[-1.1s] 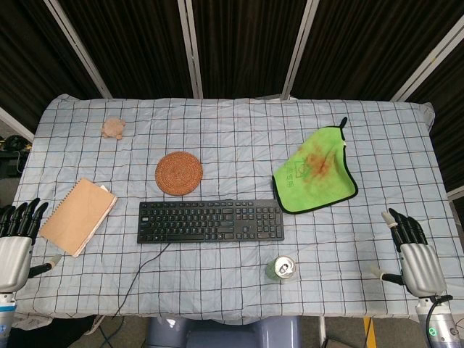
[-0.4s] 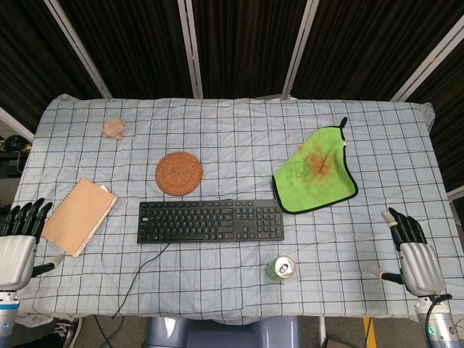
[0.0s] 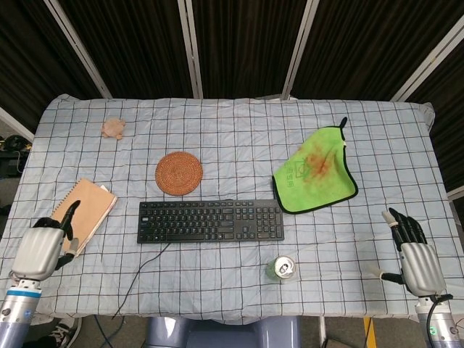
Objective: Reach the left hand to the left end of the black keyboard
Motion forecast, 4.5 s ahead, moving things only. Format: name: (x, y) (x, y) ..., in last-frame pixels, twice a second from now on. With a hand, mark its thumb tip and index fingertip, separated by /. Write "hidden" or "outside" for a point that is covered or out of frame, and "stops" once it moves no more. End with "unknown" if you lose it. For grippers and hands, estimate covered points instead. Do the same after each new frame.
left robot hand: (75, 240)/(78, 202) (122, 233)/(135, 204) (147, 235)/(158, 211) (150, 236)/(160, 213) (146, 236)/(154, 214) (144, 234)/(150, 214) (145, 236)/(152, 215) (145, 236)/(152, 215) (139, 233)/(146, 203) (130, 231)/(137, 187)

